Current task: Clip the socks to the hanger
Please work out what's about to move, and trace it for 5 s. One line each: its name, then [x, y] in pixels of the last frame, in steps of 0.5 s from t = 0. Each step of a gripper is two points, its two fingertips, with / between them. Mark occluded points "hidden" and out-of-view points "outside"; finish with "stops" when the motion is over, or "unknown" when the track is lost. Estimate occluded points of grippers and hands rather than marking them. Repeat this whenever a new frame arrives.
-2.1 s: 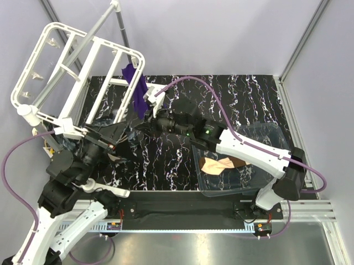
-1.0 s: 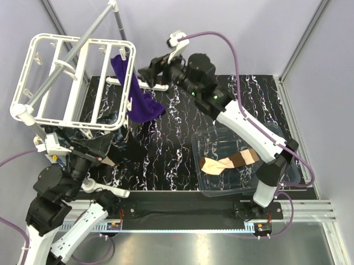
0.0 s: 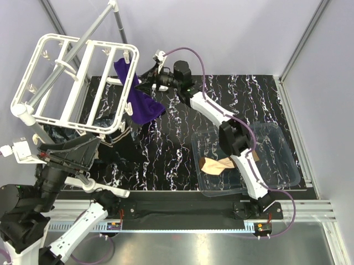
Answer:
white plastic clip hanger: [76, 83] [76, 82] [78, 81] [84, 81] [85, 85] stops
purple cloth: [138, 97] [139, 95] [146, 92] [153, 105] [154, 129] [151, 139] [154, 136] stops
robot's left gripper: [89, 134]/[98, 137] [95, 131]/[104, 133] [103, 127]/[111, 126] [103, 130]/[108, 128] [92, 140]/[97, 136] [90, 139]/[96, 134] [86, 134]/[93, 128] [84, 134]/[91, 127] stops
robot's right gripper: [135, 88]/[141, 77] [131, 71]/[133, 67] [141, 66]/[141, 66] [152, 68]/[152, 68] [137, 102]/[137, 102] [135, 109]/[135, 109] [134, 115]/[140, 110] [141, 121]/[152, 107] [124, 133]/[128, 117] [105, 133]/[109, 117] [98, 132]/[101, 119]

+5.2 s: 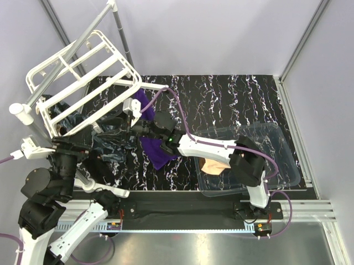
white plastic clip hanger: [83, 84] [83, 84] [83, 83] [84, 81] [87, 79] [88, 78] [88, 77] [92, 75] stops
purple cloth: [156, 135] [156, 135] [156, 135] [157, 133] [159, 129] [160, 128] stops
robot's left gripper: [82, 132]/[89, 125] [83, 132]/[89, 125] [83, 133]/[89, 126] [97, 130]/[98, 123] [108, 126]/[112, 117] [110, 126]/[116, 118] [111, 126]/[117, 118] [113, 125]/[118, 118] [115, 124]/[120, 117] [116, 116]/[117, 114] [116, 116]/[117, 114]
robot's right gripper: [97, 135]/[100, 123] [96, 134]/[97, 127] [96, 133]/[96, 130] [106, 130]/[108, 128] [116, 129]/[118, 126] [119, 129]/[120, 127] [120, 128]/[121, 125] [120, 127]/[121, 124] [121, 125]/[122, 122] [120, 125]/[122, 123] [129, 138]/[139, 123]

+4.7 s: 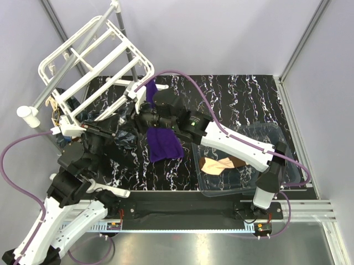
brown and cream sock: [228, 162] [228, 162] [228, 162] [228, 162] [228, 162] [226, 156] [187, 146] [163, 150] [151, 147] [144, 147] [145, 148]
robot's right gripper: [120, 128]/[123, 122] [162, 129]/[178, 117] [228, 134]/[245, 138] [245, 138]/[254, 147] [246, 152]/[250, 157] [245, 143]/[245, 143] [176, 136]/[176, 136] [152, 139]/[152, 139] [141, 134]/[141, 134] [136, 133]/[136, 133] [133, 134]/[133, 134]

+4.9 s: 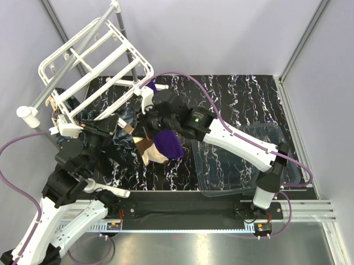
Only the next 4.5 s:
white plastic clip hanger: [95, 74] [95, 74] [95, 74] [95, 74] [95, 74] [94, 74] [90, 76] [87, 74] [85, 71] [85, 71]
brown and cream sock: [145, 147] [145, 150] [146, 150] [144, 148] [140, 145] [138, 144] [131, 142] [130, 125] [135, 118] [137, 119]
purple cloth: [161, 128] [161, 128] [161, 128] [161, 128] [161, 128] [161, 127] [160, 126] [157, 116] [155, 107] [153, 102]
robot's left gripper: [115, 117]/[116, 115] [115, 117]/[116, 115] [115, 117]/[116, 116] [116, 117]/[117, 116] [116, 117]/[117, 116] [116, 119]/[118, 114] [113, 125]/[118, 116] [130, 133]/[139, 127] [161, 137]/[174, 135] [158, 140]/[171, 139]
robot's right gripper: [133, 134]/[133, 134] [134, 138]/[134, 138] [135, 137]/[135, 137] [134, 134]/[134, 134] [129, 132]/[129, 132] [127, 129]/[127, 129] [124, 134]/[131, 126] [165, 151]/[178, 141] [199, 147]/[215, 145] [201, 150]/[216, 152]

